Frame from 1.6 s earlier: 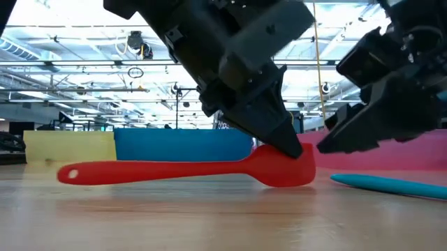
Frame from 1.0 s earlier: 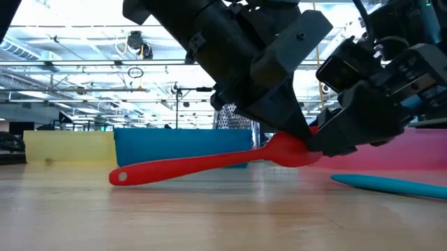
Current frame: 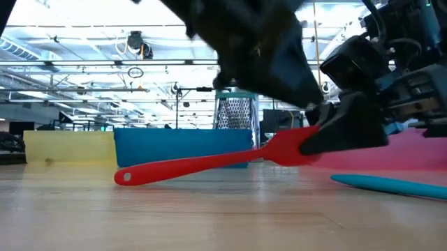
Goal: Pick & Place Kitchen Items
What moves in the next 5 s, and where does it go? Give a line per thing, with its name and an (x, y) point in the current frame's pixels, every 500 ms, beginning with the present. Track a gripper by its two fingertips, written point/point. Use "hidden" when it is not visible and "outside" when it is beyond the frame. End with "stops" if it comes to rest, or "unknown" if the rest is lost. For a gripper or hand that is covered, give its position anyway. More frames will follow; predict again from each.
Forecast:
red silicone spatula: (228, 158) (274, 105) (311, 64) (324, 37) (325, 19) (330, 35) (333, 62) (360, 82) (369, 107) hidden hidden
robot's left gripper: (308, 108)/(319, 105) (288, 44)/(298, 35) (272, 60)/(282, 53) (272, 59)/(282, 53) (272, 59)/(282, 52) (272, 58)/(282, 51) (272, 64)/(282, 59) (272, 62)/(282, 56) stops
robot's right gripper: (301, 147)/(300, 148) (304, 103)/(304, 103) (355, 55)/(356, 55) (359, 35)/(359, 34) (360, 8)/(361, 8) (360, 3)/(360, 4) (358, 14)/(357, 14) (395, 47)/(394, 47) (407, 78)/(406, 78) (393, 112)/(390, 110) (375, 109)/(372, 108)

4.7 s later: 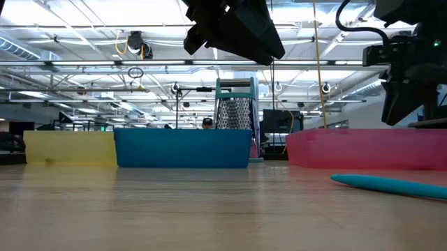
robot's left gripper: (272, 60)/(282, 54) (272, 60)/(282, 54) (281, 60)/(286, 53) (305, 57)/(307, 51) (363, 109)/(368, 102) (365, 168)/(370, 175) (348, 215)/(348, 217) (355, 217)/(356, 220) (349, 216)/(354, 224) (344, 209)/(349, 217) (344, 207)/(349, 215)
robot's right gripper: (391, 115)/(388, 112) (347, 91)/(345, 92) (330, 47)/(326, 58) (369, 53)/(358, 65) (366, 25)/(353, 41) (365, 30)/(352, 46) (366, 39)/(353, 53) (367, 56)/(355, 69) (360, 58)/(348, 69) outside/(445, 64) outside

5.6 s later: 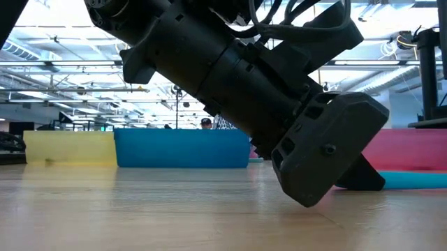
teal kitchen utensil: (418, 181) (416, 178) (404, 147) (401, 142) (398, 138) (395, 133) hidden hidden hidden hidden hidden
robot's left gripper: (346, 196)/(352, 204) (348, 190)/(355, 196) (335, 120)/(361, 127) (274, 56)/(289, 48) (264, 69)/(276, 64) (264, 68)/(276, 64) (264, 68)/(277, 63) (265, 69)/(277, 63) (250, 32)/(260, 20) outside outside
robot's right gripper: outside outside outside (393, 74)/(392, 74) (366, 93)/(366, 92) (380, 125)/(380, 124) (387, 138)/(387, 137) (373, 136)/(374, 132) (326, 85)/(327, 85) (315, 52)/(314, 55) (324, 80)/(322, 83)

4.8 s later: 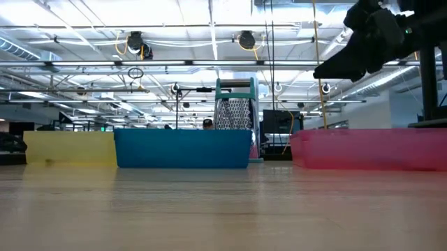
robot's left gripper: outside outside outside (116, 2)/outside (106, 22)/(91, 11) (84, 8)/outside (87, 6)/outside (98, 36)/(83, 26) (100, 44)/(85, 32) stops
robot's right gripper: (317, 64)/(317, 68) (322, 50)/(318, 55) (344, 17)/(333, 25) (344, 17)/(333, 25) (344, 17)/(333, 25) (344, 17)/(333, 25) (344, 18)/(333, 26) (344, 18)/(333, 26) (346, 6)/(335, 16) (372, 21)/(359, 31) (379, 32)/(368, 41)

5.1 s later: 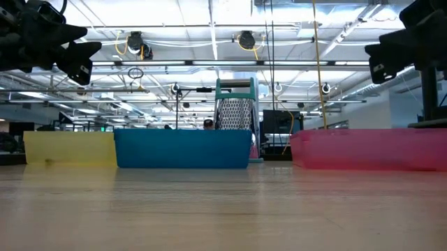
robot's right gripper: (381, 32)/(370, 41) (373, 38)/(363, 46) (371, 43)/(362, 51) (371, 46)/(362, 55) (374, 60)/(365, 68) (371, 45)/(362, 53) stops

